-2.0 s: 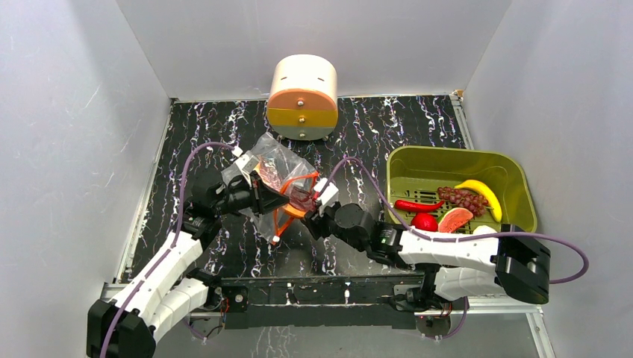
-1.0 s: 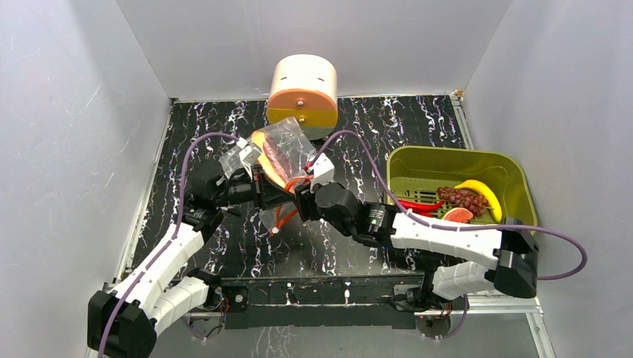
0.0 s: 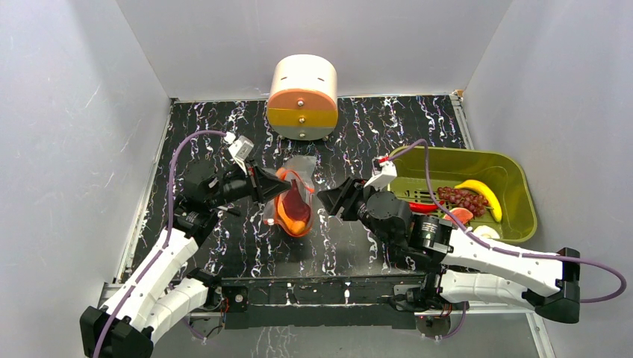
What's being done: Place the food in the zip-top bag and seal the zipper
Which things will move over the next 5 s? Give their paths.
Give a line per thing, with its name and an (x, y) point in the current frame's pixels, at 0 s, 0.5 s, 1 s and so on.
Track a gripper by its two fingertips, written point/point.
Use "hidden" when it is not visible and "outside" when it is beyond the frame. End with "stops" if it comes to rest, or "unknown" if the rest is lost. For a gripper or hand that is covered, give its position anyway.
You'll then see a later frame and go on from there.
clear zip-top bag with orange zipper: (293, 196) (294, 196) (295, 195) (303, 197) (299, 195) (295, 194) (285, 191) (275, 189) (290, 194) (298, 195) (301, 195)
orange and dark red toy meat slice: (294, 207) (295, 206) (296, 206) (307, 212) (301, 210) (294, 208) (284, 206) (274, 205) (289, 210) (298, 209) (298, 207)
robot's left gripper: (290, 184)/(290, 184) (290, 181)/(290, 181) (289, 183)/(289, 183) (290, 192)/(290, 192) (290, 186)/(290, 186) (287, 184)/(287, 184) (289, 188)/(289, 188) (287, 175)/(287, 175) (289, 193)/(289, 193) (291, 194)/(291, 194) (296, 196)/(296, 196)
robot's right gripper: (319, 193)/(331, 194) (316, 206)/(326, 207) (317, 207)/(317, 207) (308, 177)/(308, 177) (306, 173)/(306, 173) (308, 178)/(308, 178) (299, 175)/(299, 175) (307, 175)/(307, 175) (312, 181)/(312, 181) (307, 180)/(307, 180) (314, 182)/(328, 182)

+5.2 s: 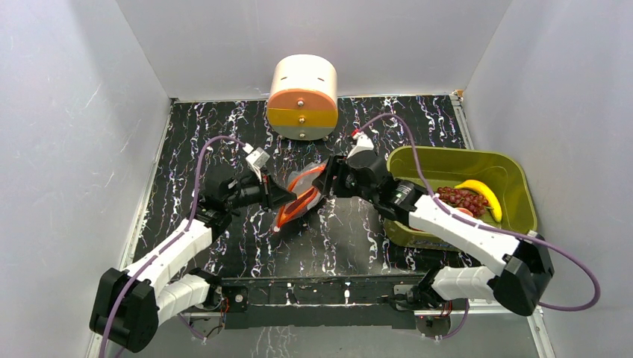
clear zip-top bag with orange zipper: (302, 195) (297, 194) (290, 193) (285, 189) (291, 186) (292, 188) (294, 189) (294, 191) (297, 194) (301, 200) (301, 201)
orange and dark red toy meat slice: (299, 206) (294, 205) (288, 205) (281, 204) (283, 198) (282, 197) (281, 197) (279, 199) (280, 205) (282, 214) (282, 215)
robot's left gripper: (296, 196)/(296, 196) (294, 193)/(294, 193) (283, 189)/(283, 189) (290, 195)/(290, 195) (293, 196)/(293, 196) (294, 199)/(294, 199) (294, 202)/(294, 202) (294, 205)/(294, 205) (301, 215)/(301, 215) (304, 219)/(304, 219) (305, 220)/(305, 220)
robot's right gripper: (314, 182)/(328, 182) (315, 191)/(331, 190) (293, 191)/(301, 190) (312, 186)/(319, 185) (318, 179)/(318, 179) (316, 189)/(323, 189) (337, 159)/(351, 157) (394, 147)/(407, 149) (458, 161)/(471, 168) (474, 172)/(490, 183) (468, 186)/(485, 196)

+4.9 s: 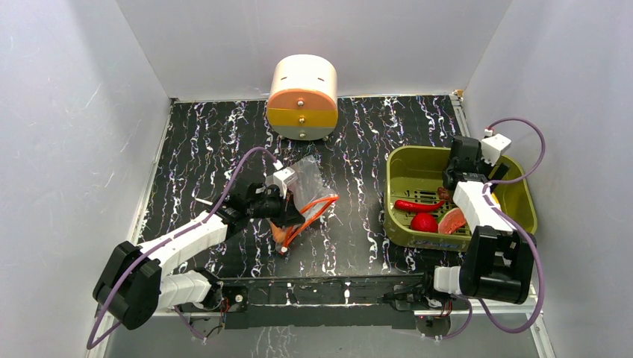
clear zip-top bag with orange zipper: (301, 201) (301, 201) (301, 201) (301, 200) (301, 200) (300, 198) (299, 190) (296, 182) (297, 182) (301, 184) (305, 188)
orange and dark red toy meat slice: (282, 215) (282, 215) (282, 215) (282, 214) (283, 214) (284, 212) (289, 205) (290, 197) (293, 196) (297, 198) (303, 201)
bunch of red grapes: (463, 199) (463, 199) (463, 199) (462, 198) (460, 197) (455, 190) (439, 167) (420, 153) (389, 150) (350, 167) (321, 188)
robot's left gripper: (305, 220)/(305, 220) (305, 219)/(305, 219) (305, 219)/(305, 219) (304, 219)/(304, 219) (305, 219)/(305, 219) (305, 218)/(305, 218) (305, 213)/(305, 213) (305, 188)/(305, 188) (301, 176)/(301, 176) (308, 179)/(308, 179) (306, 179)/(306, 179)
robot's right gripper: (473, 174)/(492, 186) (463, 190)/(482, 202) (461, 188)/(481, 201) (465, 191)/(475, 197) (468, 190)/(470, 192) (467, 186)/(468, 187) (460, 165)/(461, 166) (445, 144)/(447, 145) (413, 128)/(415, 128) (367, 140)/(369, 140) (312, 169)/(313, 169)

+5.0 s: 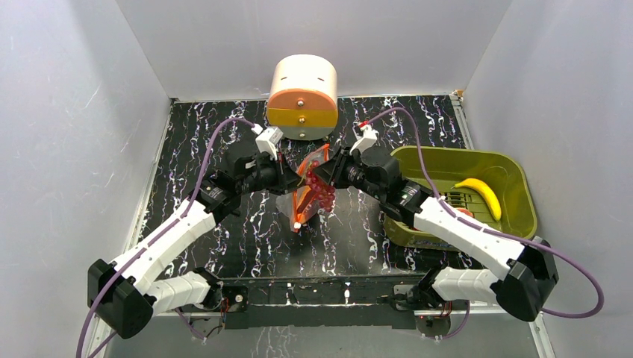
robot's right gripper: (314, 169)/(315, 169) (322, 168)/(324, 168) (323, 161)/(325, 162) (323, 156)/(323, 157) (320, 156)/(325, 162) (320, 154)/(331, 158) (320, 171)/(329, 173) (327, 180)/(332, 181) (326, 184)/(329, 186) (324, 188)/(327, 189) (322, 183)/(322, 183)

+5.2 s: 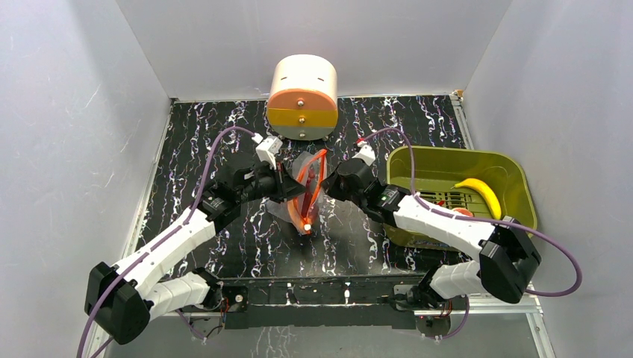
robot's left gripper: (305, 188)/(305, 188) (298, 190)/(298, 190) (296, 194)/(296, 194) (297, 204)/(297, 204) (290, 203)/(290, 203) (291, 193)/(291, 193) (293, 191)/(293, 191) (300, 199)/(300, 199) stops
robot's right gripper: (321, 183)/(321, 183) (309, 174)/(309, 174) (337, 162)/(342, 162) (384, 149)/(392, 151) (416, 175)/(428, 182) (430, 180)/(440, 190) (440, 181)/(449, 193) (474, 176)/(489, 195) (479, 178)/(497, 201) (473, 176)/(489, 199) (480, 176)/(494, 200)

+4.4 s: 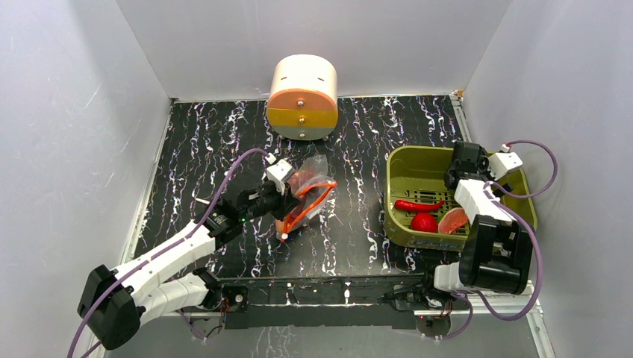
clear zip-top bag with orange zipper: (305, 195) (304, 195) (304, 195) (303, 195) (303, 195) (303, 196) (303, 198) (304, 204) stops
bunch of red grapes: (304, 182) (303, 182) (303, 182) (302, 182) (302, 182) (302, 184) (303, 186) (307, 193) stops
robot's right gripper: (475, 176)/(491, 199) (477, 173)/(492, 197) (485, 175)/(498, 199) (482, 178)/(495, 202) (475, 178)/(485, 199) (473, 177)/(480, 187) (455, 170)/(478, 174) (456, 189)/(475, 185) (462, 190)/(482, 189) (463, 178)/(482, 182) (468, 192)/(485, 189)

